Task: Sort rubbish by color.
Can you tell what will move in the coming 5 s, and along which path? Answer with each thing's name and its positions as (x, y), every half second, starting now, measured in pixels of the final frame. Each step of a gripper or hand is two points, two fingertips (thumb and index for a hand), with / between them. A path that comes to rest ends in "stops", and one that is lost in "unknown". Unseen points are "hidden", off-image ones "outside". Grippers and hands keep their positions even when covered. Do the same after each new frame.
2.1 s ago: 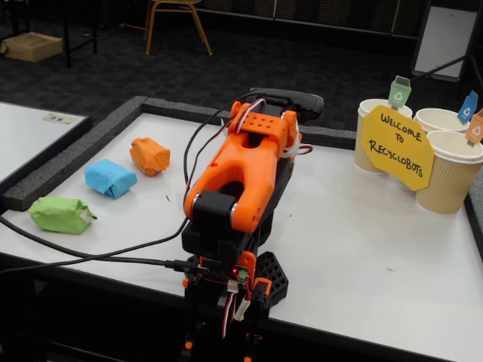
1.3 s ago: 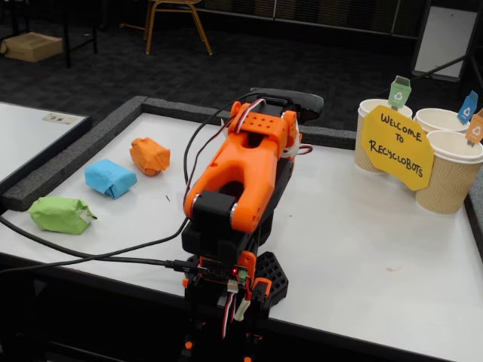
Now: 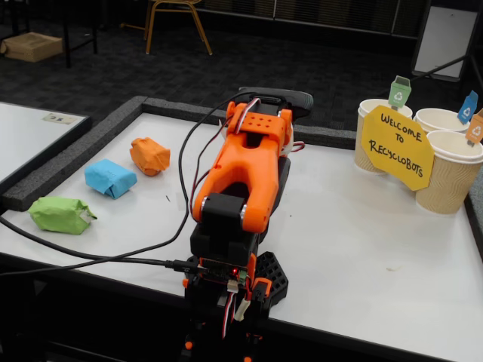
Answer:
gripper: (270, 188)/(270, 188) (268, 188)/(268, 188) (268, 188)/(268, 188) (268, 188)/(268, 188) (268, 188)/(268, 188) (268, 187)/(268, 187) (269, 180)/(269, 180) (264, 142)/(264, 141) (246, 107)/(246, 107) (200, 107)/(200, 107) (153, 118)/(153, 118)

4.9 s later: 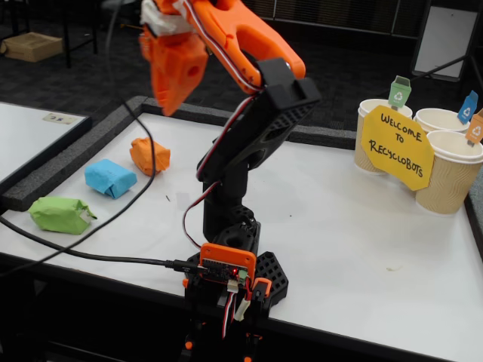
gripper: (166, 114)/(166, 114) (114, 131)/(114, 131) (95, 130)/(95, 130) (92, 115)/(92, 115) (115, 115)/(118, 109) (117, 119)/(129, 109) (117, 144)/(132, 134) (137, 142)/(153, 133) (144, 152)/(160, 143) (145, 167)/(159, 159) (146, 176)/(149, 174)

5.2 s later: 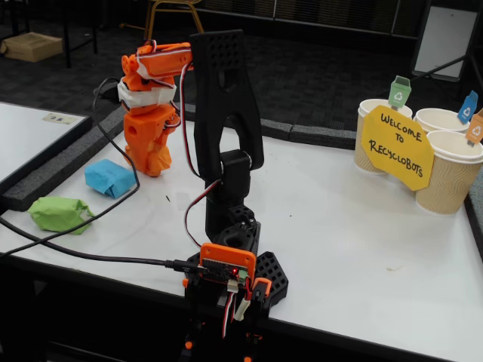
orange paper wad: (149, 158) (143, 129) (149, 89) (168, 70) (215, 66) (297, 66) (307, 87) (350, 102) (367, 119) (380, 108) (424, 87)
gripper: (146, 175)/(149, 174) (144, 155)/(146, 153) (152, 93)/(153, 90) (170, 95)/(170, 92) (227, 65)/(227, 60) (297, 77)/(298, 72) (305, 100)/(307, 96) (361, 115)/(363, 111) (367, 134)/(369, 130) (357, 118)/(358, 114) (429, 105)/(431, 101)

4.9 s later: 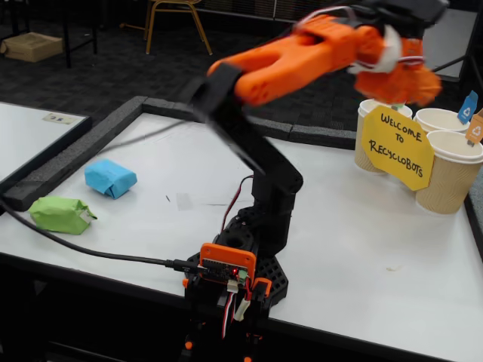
orange paper wad: (421, 86) (437, 89) (453, 92) (464, 105) (456, 147) (450, 164) stops
gripper: (413, 101)/(416, 97) (458, 108)/(461, 104) (466, 104)/(472, 95) (462, 112)/(470, 100) (464, 112)/(475, 97) (435, 109)/(438, 104) (325, 68)/(325, 68) (251, 87)/(251, 87) (186, 98)/(186, 98) (128, 132)/(128, 132) (108, 146)/(108, 146)

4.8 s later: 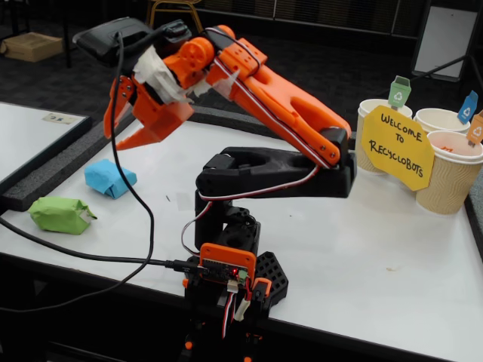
blue paper wad: (110, 178) (110, 178) (110, 178) (110, 178) (110, 178) (110, 179) (104, 178) (111, 123) (189, 97) (267, 70) (323, 70)
gripper: (114, 149)/(114, 149) (106, 143)/(106, 143) (106, 157)/(106, 157) (94, 157)/(98, 151) (98, 172)/(107, 160) (100, 193)/(110, 181) (103, 194)/(106, 191) (109, 138)/(111, 135) (224, 48)/(225, 45) (307, 52)/(309, 48) (325, 79)/(327, 75)

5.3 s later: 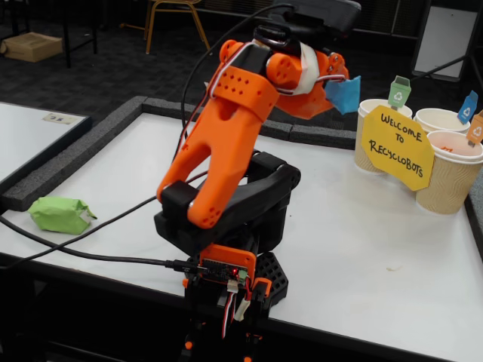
blue paper wad: (339, 93) (346, 99) (377, 78) (427, 73) (448, 78) (451, 81) (450, 83) (449, 85) hidden hidden hidden
human hand: outside outside outside outside (2, 51)/(5, 36) (2, 60)/(5, 45) (2, 75)/(5, 60) (2, 91)/(5, 74) outside outside outside
gripper: (337, 103)/(340, 99) (346, 109)/(348, 105) (372, 93)/(374, 90) (425, 85)/(427, 81) (451, 90)/(453, 87) (449, 89)/(451, 85) (445, 95)/(450, 89) (443, 100)/(450, 90) (443, 100)/(455, 85) (427, 88)/(427, 88) (308, 45)/(308, 45)

